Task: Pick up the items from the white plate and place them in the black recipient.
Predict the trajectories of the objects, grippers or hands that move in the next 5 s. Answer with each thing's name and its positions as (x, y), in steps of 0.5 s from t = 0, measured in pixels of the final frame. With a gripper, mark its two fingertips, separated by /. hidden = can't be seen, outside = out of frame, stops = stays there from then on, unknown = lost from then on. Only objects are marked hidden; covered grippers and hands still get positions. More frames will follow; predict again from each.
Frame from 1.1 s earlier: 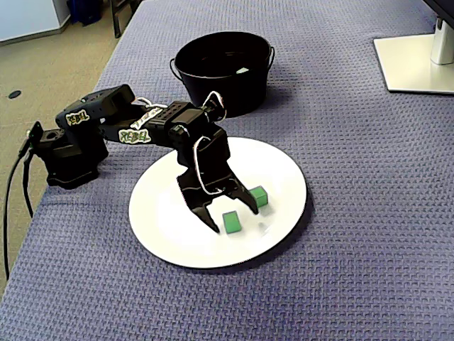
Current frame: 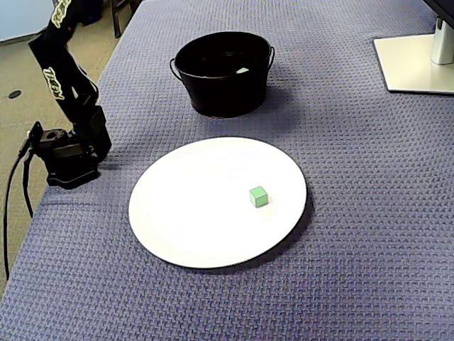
green cube: (258, 197) (258, 197) (258, 197) (258, 197) (258, 197) (258, 197) (258, 197) (256, 194) (253, 188) (251, 184) hidden
gripper: outside (211, 40)/(212, 39) (208, 81)/(224, 71) (213, 1)/outside (244, 126)/(287, 88) (245, 192)/(287, 166) (237, 197)/(277, 179) (244, 212)/(277, 195) (248, 215)/(252, 213) (244, 159)/(247, 157) outside

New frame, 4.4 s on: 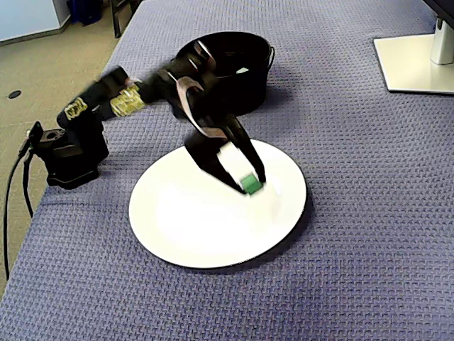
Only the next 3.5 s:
gripper: (248, 194)/(251, 192) outside (218, 47)/(219, 45) (220, 63)/(233, 40) (177, 26)/(177, 25) (157, 132)/(157, 132) (143, 159)/(143, 159) (142, 160)/(142, 160)

